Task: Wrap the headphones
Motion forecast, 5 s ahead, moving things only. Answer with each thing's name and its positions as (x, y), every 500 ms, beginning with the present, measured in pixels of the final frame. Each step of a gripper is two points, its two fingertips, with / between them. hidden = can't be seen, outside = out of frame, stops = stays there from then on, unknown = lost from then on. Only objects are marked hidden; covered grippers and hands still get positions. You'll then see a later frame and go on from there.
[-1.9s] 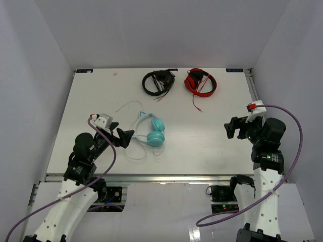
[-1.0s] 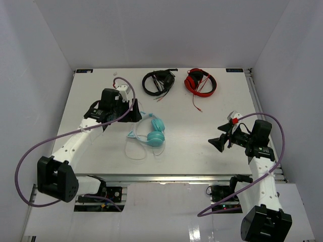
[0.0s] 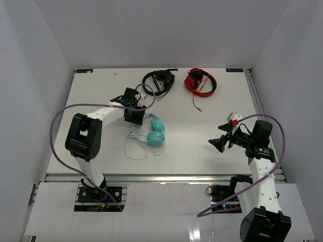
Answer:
teal cat-ear headphones with white cable: (150, 130) (152, 131) (151, 116) (149, 108) (146, 107) (142, 112) (150, 121) (153, 122) (152, 123) stops
robot's left gripper: (134, 122)/(142, 124) (139, 124)/(140, 125) (136, 110)/(137, 111) (129, 108)/(131, 108) (130, 101)/(131, 101) (120, 111)/(122, 111) (131, 121)/(133, 121) (132, 119)/(134, 119) (131, 121)/(133, 121) (133, 124)/(134, 124) (133, 126)/(135, 126)
robot's right gripper: (208, 140)/(218, 127) (209, 140)/(218, 127) (209, 142)/(217, 129) (184, 133)/(187, 117) (175, 133)/(175, 117) (178, 122)/(179, 103) (148, 121)/(157, 106) (151, 117)/(161, 102) (156, 111)/(160, 102) (157, 119)/(160, 102) (176, 120)/(178, 102)

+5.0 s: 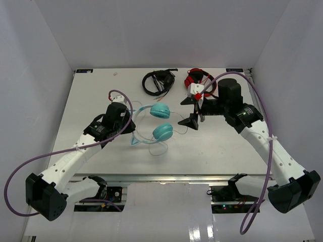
teal cat-ear headphones with white cable: (153, 124) (152, 113) (154, 93) (161, 71) (160, 67) (157, 66) (157, 67) (154, 67) (149, 71) (159, 101) (168, 118)
robot's left gripper: (133, 126)/(135, 125) (132, 118)/(133, 117) (136, 105)/(137, 104) (145, 81)/(146, 80) (141, 75)/(142, 74) (139, 78)/(140, 77) (138, 79)/(139, 78) (138, 79)/(139, 78) (129, 86)/(130, 84) (139, 107)/(141, 106) (152, 116)/(153, 116)
robot's right gripper: (177, 122)/(180, 104) (182, 127)/(185, 109) (173, 121)/(175, 106) (161, 119)/(161, 108) (170, 103)/(180, 93) (166, 140)/(163, 124) (164, 135)/(167, 119) (163, 138)/(163, 137) (163, 125)/(163, 125) (188, 108)/(188, 108) (188, 107)/(188, 107)

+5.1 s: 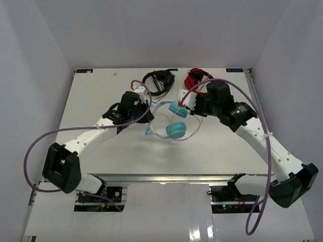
teal cat-ear headphones with white cable: (169, 120) (161, 122) (166, 131) (167, 137) (165, 141) (164, 143) (164, 142) (166, 125) (172, 98) (175, 84) (177, 75)
robot's left gripper: (152, 117)/(153, 117) (142, 115)/(143, 115) (151, 120)/(153, 120) (154, 124)/(155, 125) (152, 127)/(153, 128) (153, 130)/(154, 131) (153, 129)/(154, 130) (151, 114)/(152, 114) (154, 94)/(155, 94) (153, 82)/(155, 82) (160, 81)/(161, 80)
robot's right gripper: (190, 106)/(191, 105) (188, 112)/(188, 112) (183, 109)/(183, 109) (189, 101)/(189, 101) (198, 91)/(198, 91) (204, 89)/(205, 88) (211, 90)/(211, 90) (204, 103)/(204, 103) (183, 108)/(184, 107) (173, 110)/(173, 109) (171, 112)/(171, 107)

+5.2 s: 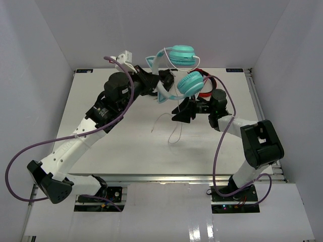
teal cat-ear headphones with white cable: (178, 72) (164, 56) (159, 51) (158, 50) (158, 50) (157, 50) (152, 51) (138, 53) (153, 77) (163, 104) (171, 124)
robot's left gripper: (157, 76)/(159, 76) (144, 66)/(145, 65) (138, 62)/(139, 61) (137, 61)/(138, 60) (138, 62)/(139, 61) (137, 62)/(138, 61) (132, 63)/(134, 62) (114, 65)/(116, 64) (129, 82)/(130, 81) (144, 105)/(146, 105) (155, 116)/(157, 117)
robot's right gripper: (171, 118)/(171, 112) (164, 139)/(164, 133) (159, 139)/(162, 129) (147, 128)/(150, 118) (135, 123)/(136, 113) (125, 123)/(126, 117) (134, 128)/(134, 127) (162, 137)/(162, 136) (183, 108)/(183, 108) (185, 96)/(185, 96) (188, 101)/(188, 101)

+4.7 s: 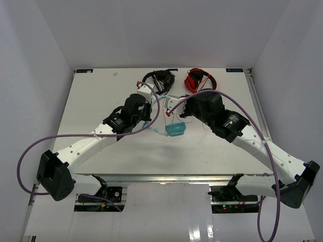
teal cat-ear headphones with white cable: (167, 116) (173, 128) (175, 126) (174, 126) (174, 124) (176, 106) (176, 87) (165, 70) (162, 77) (166, 108) (171, 126)
robot's left gripper: (149, 109)/(151, 109) (157, 116)/(159, 116) (159, 112)/(160, 113) (159, 116)/(160, 117) (157, 113)/(158, 114) (159, 111)/(160, 112) (158, 81)/(159, 82) (147, 69)/(148, 69) (124, 72)/(126, 71) (138, 98)/(139, 97) (154, 117)/(155, 118)
robot's right gripper: (186, 96)/(186, 96) (188, 102)/(188, 101) (183, 108)/(183, 107) (181, 103)/(181, 102) (184, 106)/(185, 106) (177, 114)/(177, 109) (170, 128)/(168, 120) (159, 134)/(159, 134) (169, 131)/(169, 131) (185, 104)/(185, 103) (189, 105)/(189, 105)

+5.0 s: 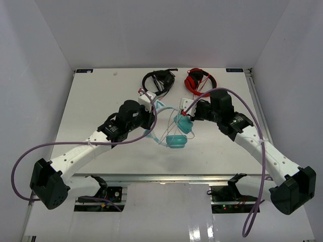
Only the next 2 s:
teal cat-ear headphones with white cable: (171, 127) (167, 131) (163, 132) (160, 129) (157, 128)
robot's left gripper: (155, 117)/(156, 118) (157, 129)/(158, 130) (147, 124)/(148, 124) (142, 122)/(143, 122) (137, 116)/(150, 117)
robot's right gripper: (187, 107)/(187, 107) (175, 121)/(175, 121) (176, 116)/(176, 115) (171, 116)/(172, 114) (176, 113)/(183, 103)

